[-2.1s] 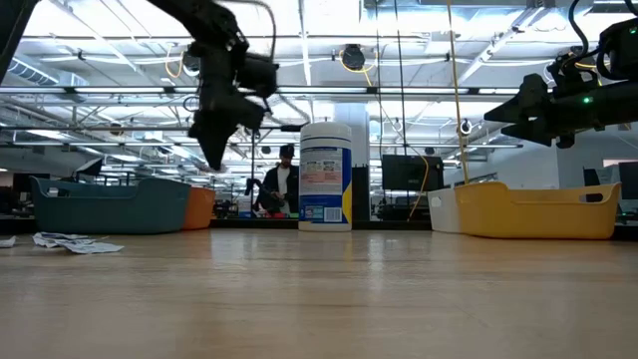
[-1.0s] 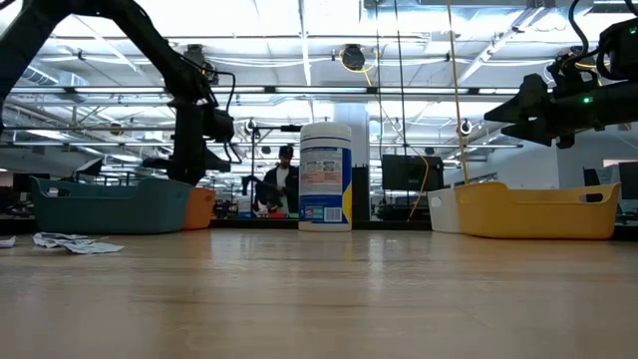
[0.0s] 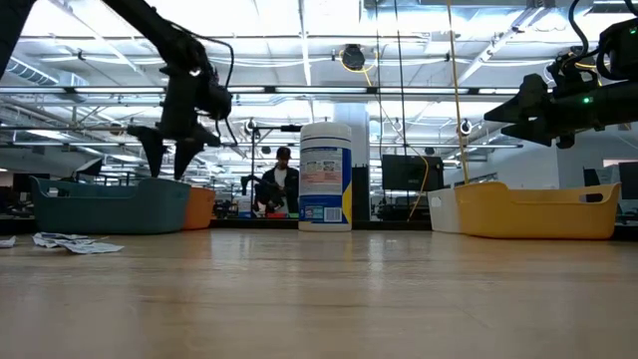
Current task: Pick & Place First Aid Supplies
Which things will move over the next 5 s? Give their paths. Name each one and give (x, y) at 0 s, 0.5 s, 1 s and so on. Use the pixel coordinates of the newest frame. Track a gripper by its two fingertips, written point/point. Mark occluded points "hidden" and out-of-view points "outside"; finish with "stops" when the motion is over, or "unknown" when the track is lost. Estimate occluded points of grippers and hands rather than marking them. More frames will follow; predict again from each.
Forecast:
white paper packet: (93, 247) (93, 247) (93, 247) (93, 247) (93, 247) (87, 245) (99, 223) (125, 188) (152, 153) hidden hidden
robot's left gripper: (153, 179)/(175, 181) (173, 148)/(180, 141) (168, 124)/(147, 108) (140, 110)/(106, 87) (120, 181)/(69, 173) (127, 247)/(76, 256) (113, 259)/(106, 260) (161, 183)/(161, 183) (158, 157)/(159, 157) (146, 165)/(146, 165) (150, 202)/(150, 202)

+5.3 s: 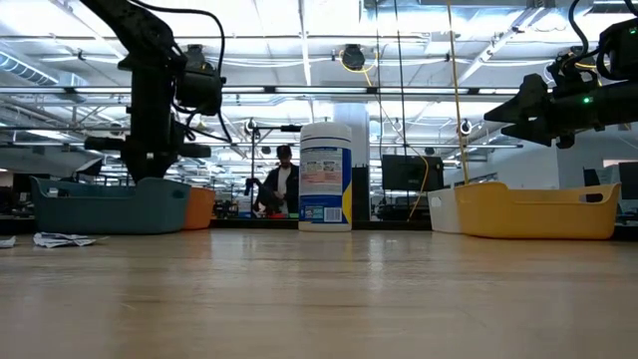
white paper packet: (65, 241) (65, 241) (65, 241) (65, 241) (65, 241) (63, 241) (58, 240) (76, 213) (103, 179) (125, 151) (126, 166)
robot's left gripper: (150, 202)/(153, 203) (134, 187)/(159, 190) (127, 174)/(136, 172) (106, 167)/(107, 163) (77, 193)/(77, 194) (72, 241)/(70, 243) (61, 256)/(60, 258) (71, 234)/(71, 234) (107, 151)/(107, 151) (125, 151)/(125, 151) (124, 161)/(124, 161)

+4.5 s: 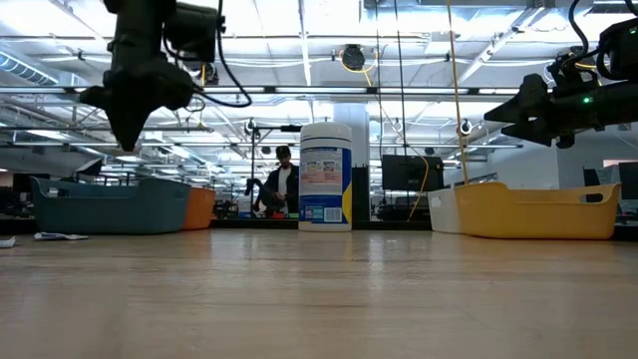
white paper packet: (125, 151) (126, 166) (130, 190) hidden hidden hidden hidden hidden hidden hidden hidden
robot's left gripper: (125, 151)/(125, 151) (124, 161)/(124, 161) (128, 199)/(128, 199) (127, 210)/(130, 210) (117, 197)/(143, 197) (107, 173)/(120, 168) (67, 166)/(72, 158) outside outside outside outside

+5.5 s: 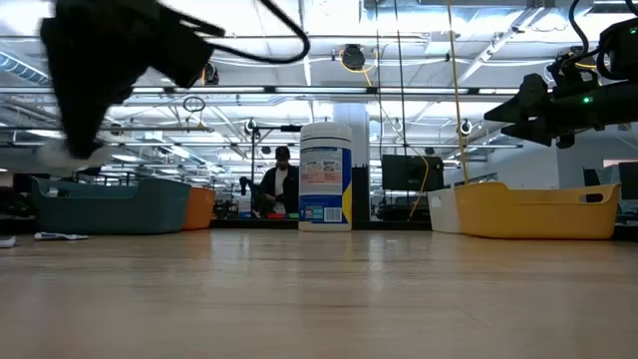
white paper packet: (74, 155) (92, 165) (111, 175) (130, 185) hidden hidden hidden hidden hidden hidden hidden
robot's left gripper: (77, 158)/(78, 157) (114, 124)/(114, 123) (132, 135)/(132, 135) (133, 188)/(134, 188) (136, 208)/(141, 208) (130, 194)/(153, 192) (126, 161)/(139, 156) (102, 128)/(91, 110) outside outside outside

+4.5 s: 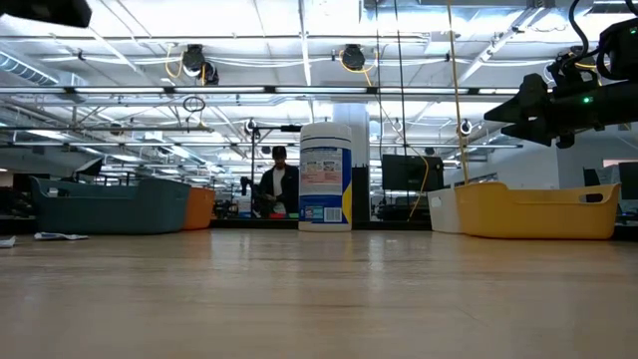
white paper packet: hidden hidden hidden hidden hidden (94, 83) (130, 125) (134, 153) hidden hidden hidden
robot's left gripper: outside outside outside outside outside (109, 75)/(109, 74) (133, 134)/(133, 134) (132, 154)/(132, 154) (144, 191)/(144, 191) (144, 196)/(157, 196) (128, 176)/(151, 176)

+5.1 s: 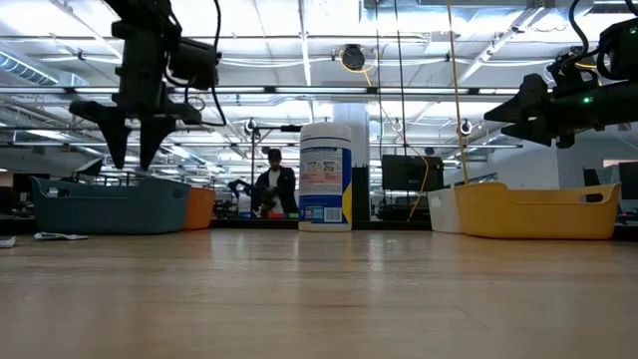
white paper packet: (61, 236) (61, 236) (61, 236) (61, 236) (62, 231) (66, 208) (73, 195) (84, 189) (102, 191) hidden hidden
robot's left gripper: (119, 170)/(142, 170) (81, 149)/(108, 151) (51, 183)/(82, 186) (41, 246)/(73, 246) (47, 249)/(67, 249) (46, 234)/(47, 234) (46, 168)/(47, 167) (80, 175)/(80, 175) (93, 193)/(93, 193) (114, 215)/(116, 215) (119, 189)/(144, 188)

